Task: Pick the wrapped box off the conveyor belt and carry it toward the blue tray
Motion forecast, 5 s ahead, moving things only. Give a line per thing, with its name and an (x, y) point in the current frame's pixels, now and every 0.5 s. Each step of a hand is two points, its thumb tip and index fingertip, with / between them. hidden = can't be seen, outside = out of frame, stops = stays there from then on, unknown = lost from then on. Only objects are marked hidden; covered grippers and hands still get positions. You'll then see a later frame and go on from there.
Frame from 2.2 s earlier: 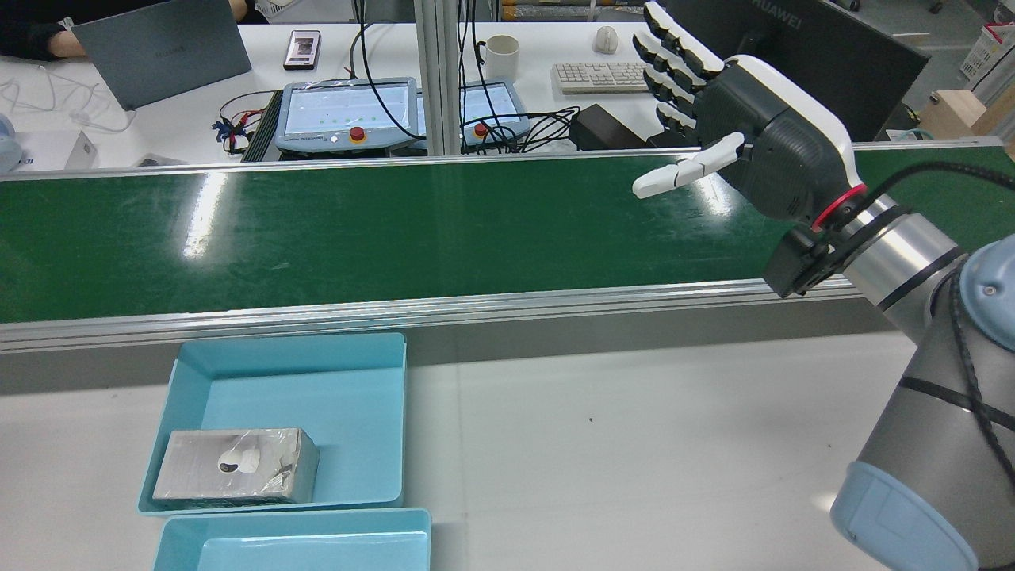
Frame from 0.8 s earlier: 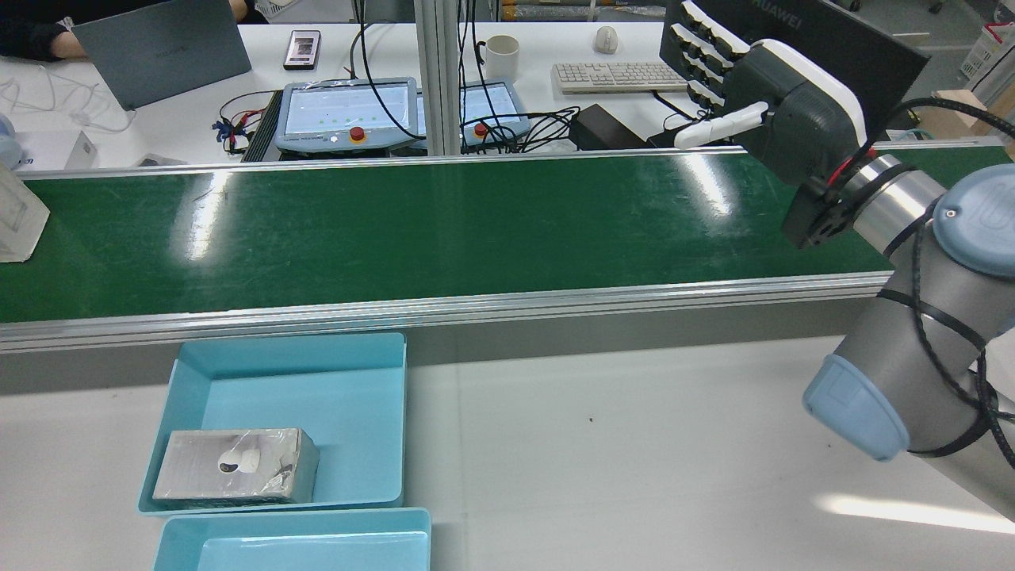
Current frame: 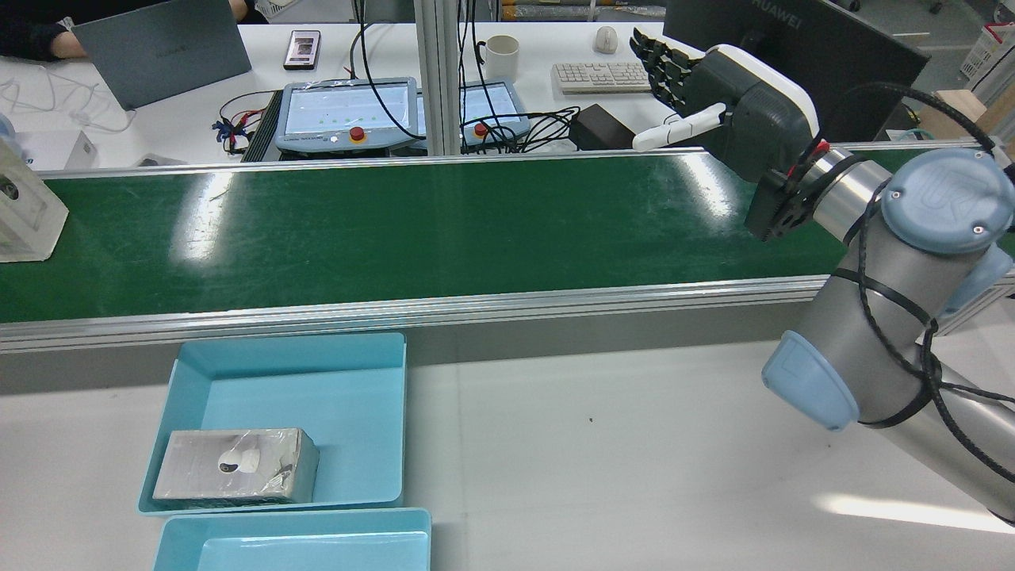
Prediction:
plastic-wrapped white box: (25, 203) (44, 194) (54, 194) (73, 192) (104, 190) (131, 189) (159, 188) (186, 187) (202, 186) (233, 185) (263, 183)
five-fingered robot hand: (634, 143)/(636, 30) (630, 129)/(630, 10) (641, 119)/(639, 3) (658, 117)/(655, 2) (625, 131)/(625, 26) (622, 121)/(623, 18) (619, 111)/(621, 9) (615, 100)/(619, 0) (615, 102)/(617, 0) (604, 120)/(601, 9) (593, 138)/(589, 22)

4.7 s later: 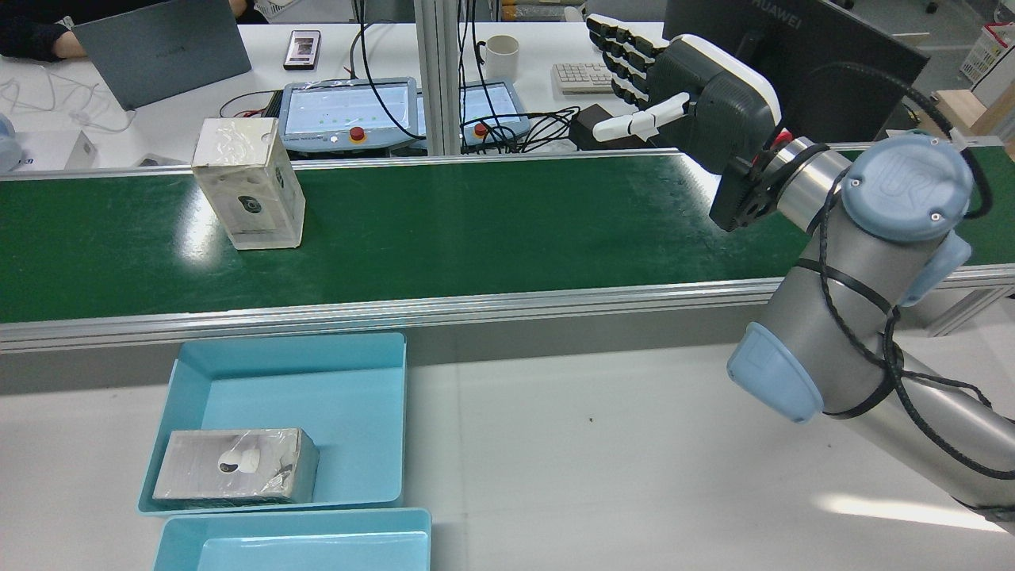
plastic-wrapped white box: (249, 184) (274, 183) (299, 181) (324, 180) (347, 179) (366, 178) (391, 177) (418, 176) (441, 176) (473, 174) (487, 174)
five-fingered robot hand: (595, 133)/(590, 16) (592, 143)/(589, 27) (589, 152)/(587, 39) (586, 162)/(584, 52) (579, 168)/(578, 61) (569, 167)/(569, 62) (560, 169)/(560, 65) (555, 174)/(556, 71) (553, 177)/(556, 75) (550, 181)/(553, 82) (550, 184)/(552, 86)

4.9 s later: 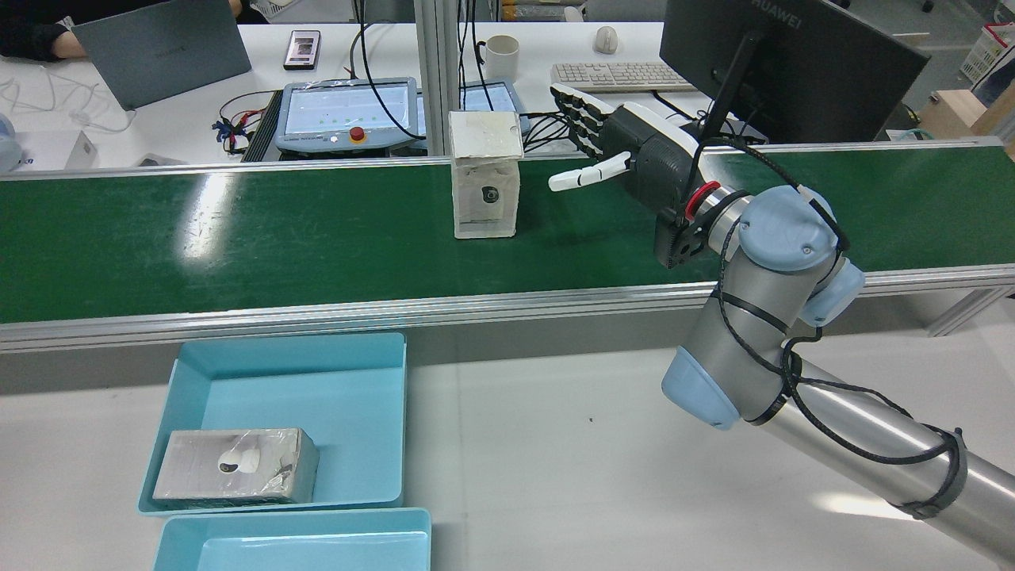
plastic-wrapped white box: (485, 174) (498, 173) (529, 171) (559, 170) (561, 175) (563, 180) (520, 208) (464, 243) (380, 311) (300, 381) (294, 390)
five-fingered robot hand: (550, 184)/(552, 86) (549, 187)/(553, 87) (548, 186)/(554, 99) (547, 184)/(555, 111) (550, 165)/(555, 108) (553, 146)/(555, 105) (509, 171)/(511, 126) (453, 209)/(454, 154) (358, 301)/(372, 221) (264, 397)/(291, 297) (257, 410)/(283, 311)

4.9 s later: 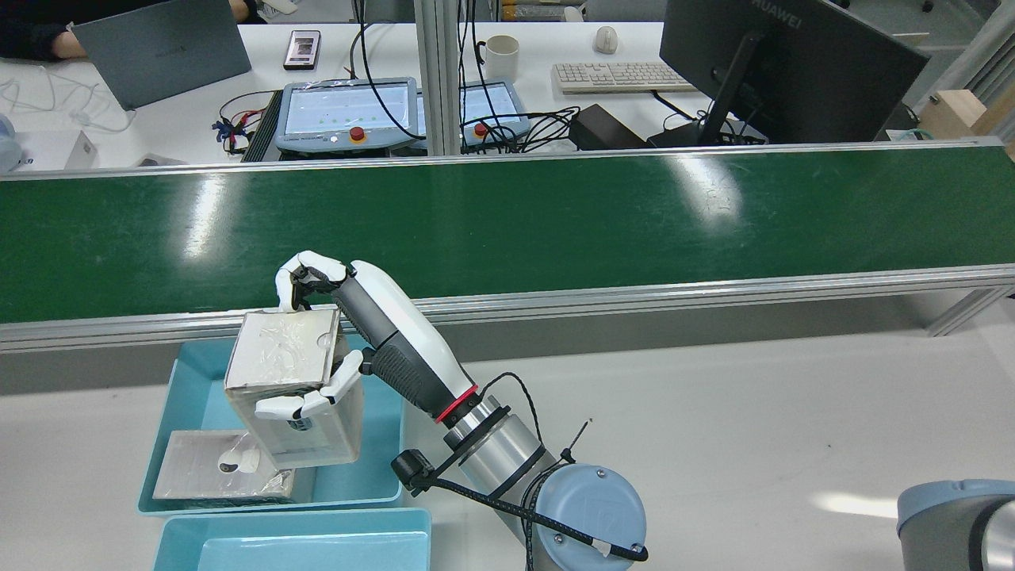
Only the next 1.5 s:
five-fingered robot hand: (257, 409)/(284, 309) (256, 414)/(280, 318) (255, 394)/(264, 253) (259, 387)/(258, 227)

